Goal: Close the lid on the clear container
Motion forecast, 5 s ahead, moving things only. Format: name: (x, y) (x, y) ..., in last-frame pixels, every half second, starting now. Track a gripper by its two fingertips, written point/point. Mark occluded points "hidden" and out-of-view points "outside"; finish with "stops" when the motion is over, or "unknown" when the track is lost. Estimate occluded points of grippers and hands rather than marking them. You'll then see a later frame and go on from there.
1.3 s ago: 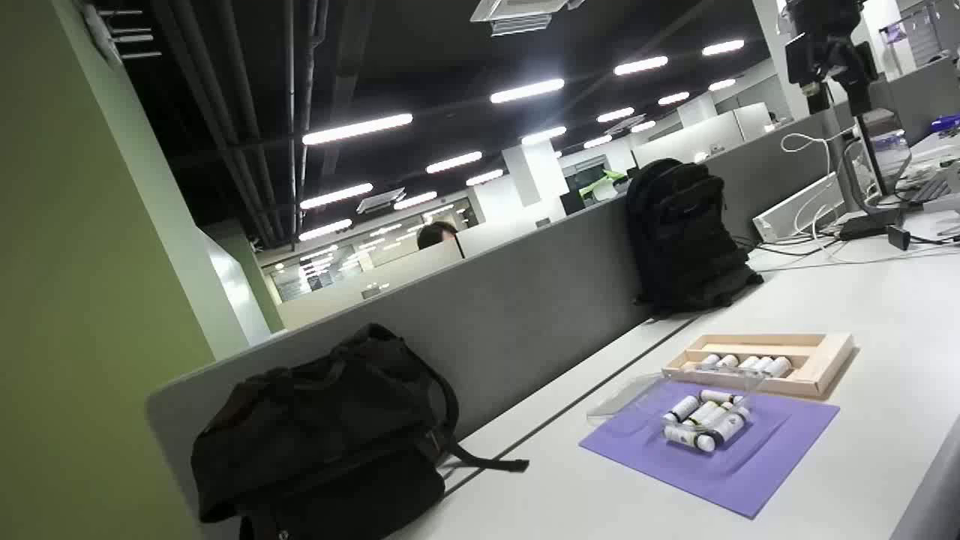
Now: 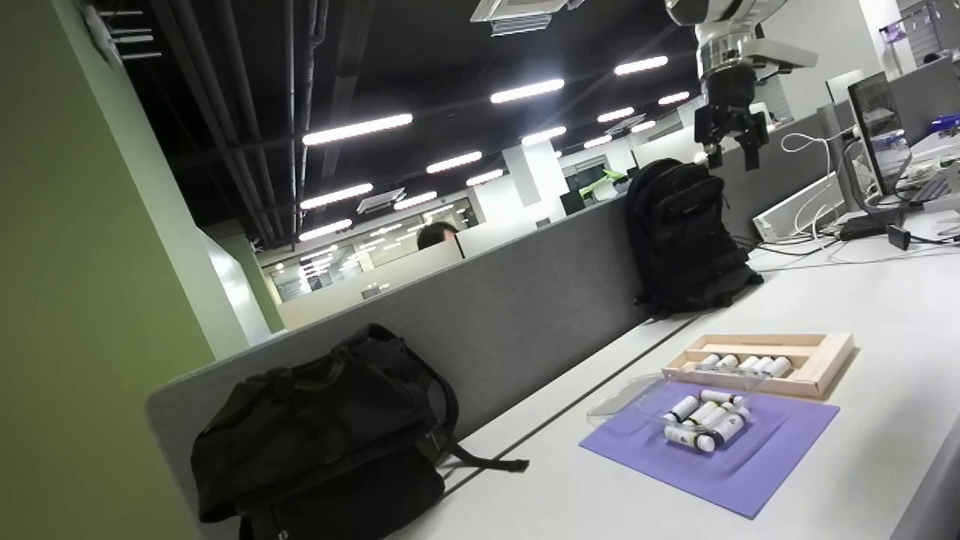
gripper: (750, 169)/(716, 167) (708, 192)/(676, 194) (708, 190)/(677, 192) (675, 216)/(647, 215) (642, 248)/(618, 242) (633, 255)/(609, 248) (632, 256)/(608, 250) (632, 300)/(610, 293) (645, 350)/(623, 341) (653, 361)/(632, 353) (649, 370)/(628, 363)

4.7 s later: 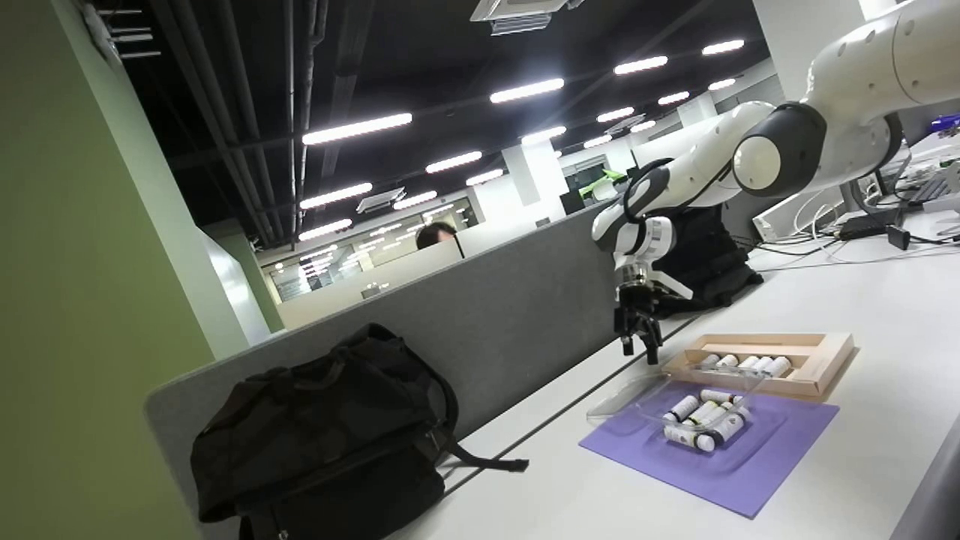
clear plastic container lid: (627, 396) (627, 396) (627, 396) (627, 396) (627, 395) (620, 383) (617, 366) (623, 355) (638, 349) (659, 352) (692, 373)
gripper: (652, 364)/(631, 356) (646, 371)/(626, 365) (646, 372)/(624, 366) (647, 377)/(624, 369) (649, 379)/(623, 366) (635, 364)/(609, 345) (620, 344)/(596, 318) (619, 329)/(595, 296) (633, 321)/(603, 287) (654, 329)/(618, 297) (681, 334)/(637, 303)

